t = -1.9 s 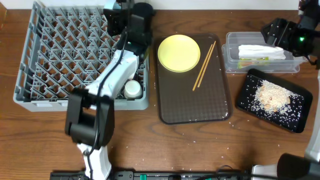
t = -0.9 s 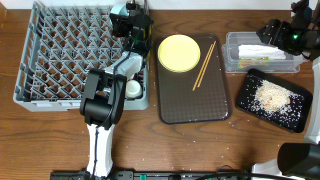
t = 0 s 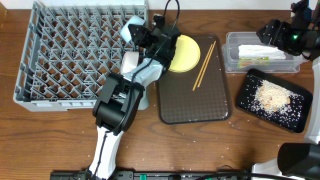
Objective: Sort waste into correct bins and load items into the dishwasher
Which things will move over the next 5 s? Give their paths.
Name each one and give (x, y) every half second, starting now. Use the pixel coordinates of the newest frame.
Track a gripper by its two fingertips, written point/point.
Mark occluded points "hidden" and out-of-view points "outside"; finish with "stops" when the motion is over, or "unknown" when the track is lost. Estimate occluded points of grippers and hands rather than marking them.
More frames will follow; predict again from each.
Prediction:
yellow plate: (179, 53) (179, 53) (179, 53) (179, 54) (176, 56) (181, 60) (186, 63) (187, 64) (186, 62) (185, 58) (191, 65)
wooden chopstick: (202, 67) (202, 67) (202, 67) (202, 67) (202, 67) (205, 68) (206, 69) (206, 69) (206, 69) (207, 69) (211, 71)
wooden chopstick: (207, 64) (207, 64) (207, 64) (207, 64) (207, 64) (208, 65) (209, 65) (209, 65) (209, 65) (210, 65) (214, 66)
robot's left gripper: (129, 26)/(136, 30) (139, 26)/(152, 32) (166, 62)/(177, 61) (164, 61)/(174, 57) (161, 62)/(169, 58) (181, 71)/(190, 72) (182, 70)/(192, 72) (162, 65)/(172, 64) (160, 66)/(167, 64) (165, 64)/(166, 63) (172, 57)/(173, 57)
robot's right gripper: (258, 32)/(276, 40) (257, 33)/(276, 41) (253, 32)/(272, 40) (252, 33)/(272, 40) (252, 33)/(272, 40) (252, 33)/(272, 40) stops

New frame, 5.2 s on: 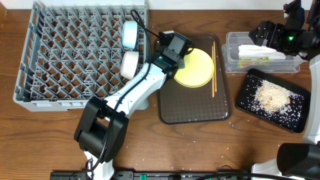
yellow plate: (193, 67) (193, 67) (194, 66) (192, 63) (186, 62) (185, 62) (185, 62) (185, 62) (185, 66) (198, 71) (200, 62)
robot's left gripper: (168, 55)/(169, 55) (170, 65)/(177, 64) (169, 68)/(176, 67) (172, 63)/(173, 63) (164, 53)/(165, 53) (166, 64)/(172, 64) (169, 78)/(175, 75) (169, 79)/(175, 76) (173, 85)/(177, 83) (178, 78)/(179, 78) (178, 69)/(179, 69)

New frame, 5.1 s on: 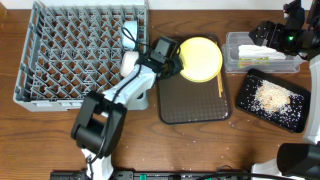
yellow plate: (200, 60) (158, 30) (108, 31) (101, 34) (104, 38) (106, 41) stops
wooden chopstick: (218, 71) (218, 71) (218, 71) (218, 71) (218, 71) (218, 71) (218, 71) (217, 71) (215, 71) (213, 71) (208, 71)
wooden chopstick: (219, 66) (219, 66) (219, 66) (219, 66) (219, 66) (219, 66) (219, 66) (218, 66) (216, 66) (215, 66) (211, 67)
robot's left gripper: (178, 64)/(179, 64) (129, 38)/(130, 38) (74, 38)/(75, 37) (69, 39)/(70, 39) (83, 40)/(96, 41) (111, 33)/(131, 33) (192, 64)/(209, 68) (204, 71)/(220, 76) (210, 74)/(224, 80) (206, 71)/(219, 78) (196, 74)/(208, 79)

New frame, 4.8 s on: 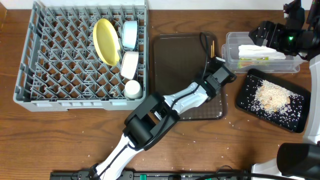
wooden chopstick: (211, 71) (203, 71) (203, 71) (203, 71) (203, 71) (201, 71) (196, 70) hidden hidden hidden hidden
wooden chopstick: (214, 66) (206, 69) (206, 69) (206, 69) (206, 69) (206, 71) (206, 75) stops
robot's left gripper: (201, 72)/(214, 77) (191, 77)/(204, 82) (195, 65)/(207, 73) (190, 70)/(201, 78) (190, 71)/(201, 79) (190, 74)/(201, 82) (193, 78)/(194, 79) (153, 48)/(154, 48) (107, 61)/(113, 62) (117, 55)/(132, 57) (184, 65)/(197, 69)

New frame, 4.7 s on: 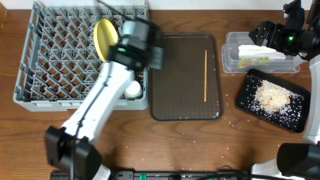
wooden chopstick: (206, 75) (206, 75) (206, 75) (206, 75) (206, 75) (205, 75) (187, 68) (144, 63) (114, 64) (115, 73) (115, 73)
robot's left gripper: (148, 52)/(163, 55) (192, 73)/(204, 78) (193, 76)/(205, 80) (195, 73)/(207, 78) (200, 75)/(211, 81) (204, 77)/(206, 78) (188, 75)/(189, 75) (130, 49)/(131, 49) (103, 60)/(122, 62) (73, 67)/(102, 66) (56, 95)/(90, 93)

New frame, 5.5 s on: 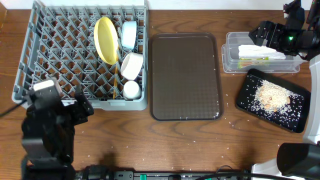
robot's left gripper: (47, 92)/(78, 84) (60, 100)/(86, 92) (69, 106)/(93, 99) (73, 107)/(97, 101) stops
robot's right gripper: (250, 34)/(273, 41) (250, 34)/(273, 41) (250, 34)/(273, 41) (250, 34)/(273, 41) (250, 34)/(273, 41) (251, 31)/(277, 36) (239, 64)/(270, 58) (235, 96)/(264, 92) (231, 104)/(258, 100) stops

